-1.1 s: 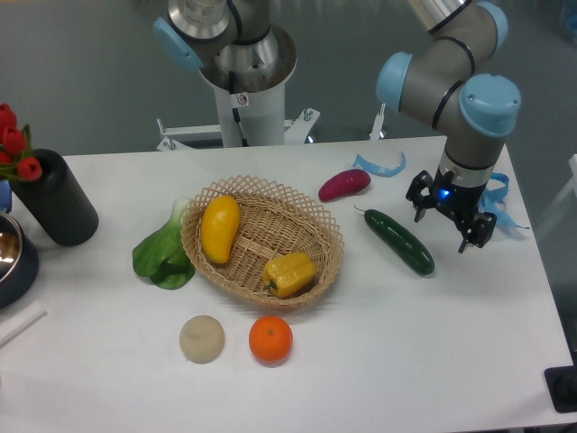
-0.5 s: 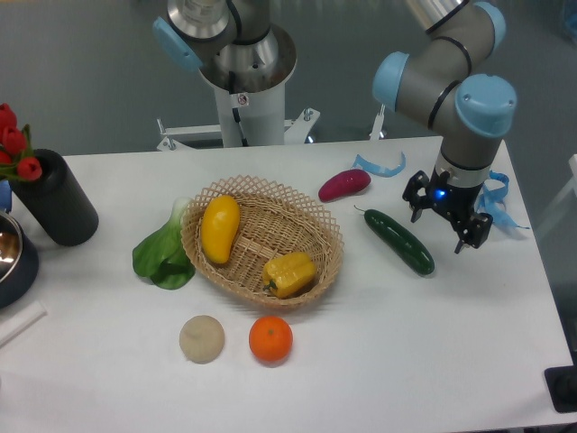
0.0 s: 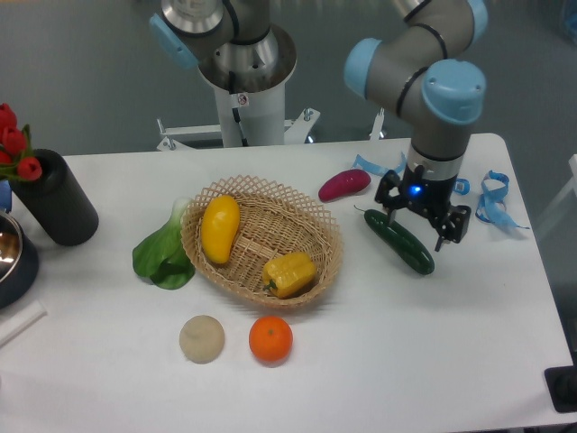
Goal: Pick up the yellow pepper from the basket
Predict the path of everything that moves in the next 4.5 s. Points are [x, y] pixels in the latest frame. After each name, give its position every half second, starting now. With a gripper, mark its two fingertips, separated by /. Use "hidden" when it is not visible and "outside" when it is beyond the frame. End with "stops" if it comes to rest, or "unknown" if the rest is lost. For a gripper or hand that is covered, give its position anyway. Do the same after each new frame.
yellow bell pepper: [289, 274] [289, 274] [289, 274] [289, 274] [289, 274] [289, 274] [286, 268] [307, 262] [354, 258] [392, 255]
gripper: [438, 245]/[392, 221] [387, 267]/[341, 243] [323, 282]/[289, 249] [305, 281]/[274, 247] [304, 283]/[273, 249] [301, 286]/[270, 252] [297, 278]/[282, 262] [305, 264]/[288, 248] [373, 258]/[350, 244] [414, 260]/[389, 246]

